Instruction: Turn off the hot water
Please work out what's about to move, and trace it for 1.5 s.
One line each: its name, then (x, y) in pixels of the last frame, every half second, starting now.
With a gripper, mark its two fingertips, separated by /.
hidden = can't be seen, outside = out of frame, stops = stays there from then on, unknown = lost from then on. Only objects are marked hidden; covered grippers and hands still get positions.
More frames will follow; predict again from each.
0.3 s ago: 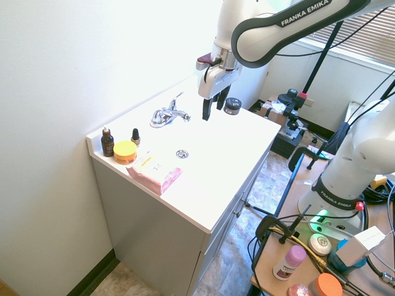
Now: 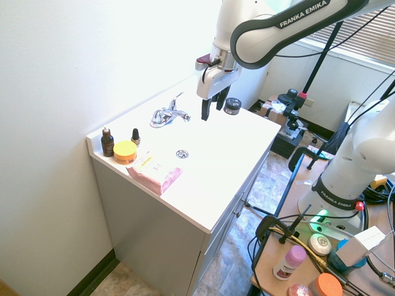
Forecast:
black two-finger gripper: (204, 120)/(218, 110) (181, 107)/(200, 98) (173, 110)/(191, 99) (163, 116)/(182, 106)

